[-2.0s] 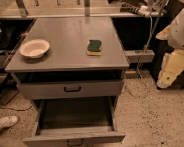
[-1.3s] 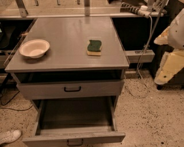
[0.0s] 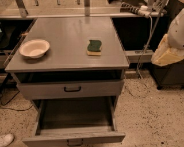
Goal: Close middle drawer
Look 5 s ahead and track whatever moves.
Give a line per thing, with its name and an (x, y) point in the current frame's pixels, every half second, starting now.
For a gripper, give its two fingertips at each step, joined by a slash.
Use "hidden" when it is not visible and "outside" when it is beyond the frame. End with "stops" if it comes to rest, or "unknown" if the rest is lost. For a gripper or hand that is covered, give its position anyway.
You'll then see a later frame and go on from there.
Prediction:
robot gripper: (152, 59)/(153, 62) (153, 70)/(154, 73) (150, 96)/(151, 100) (144, 120)/(145, 124) (138, 127)/(139, 130) outside outside outside outside outside outside

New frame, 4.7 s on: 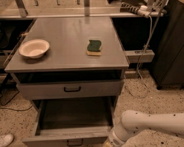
gray drawer with black handle: (75, 121) (75, 121) (75, 121) (75, 121) (75, 121) (75, 115) (75, 110) (76, 108) (76, 108) stops
robot gripper: outside (101, 144)/(102, 146) (101, 144)/(102, 146) (101, 143)/(102, 145) (100, 143)/(101, 145) outside outside outside (99, 145)/(101, 146) (98, 142)/(100, 143) (97, 138)/(98, 140)

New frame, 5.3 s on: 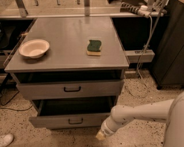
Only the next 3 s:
robot gripper: (96, 136)/(98, 138) (95, 132)/(96, 134) (93, 127)/(94, 128) (90, 123)/(91, 124) (87, 120)/(89, 121) (87, 122)/(89, 123) (86, 125)/(88, 127)

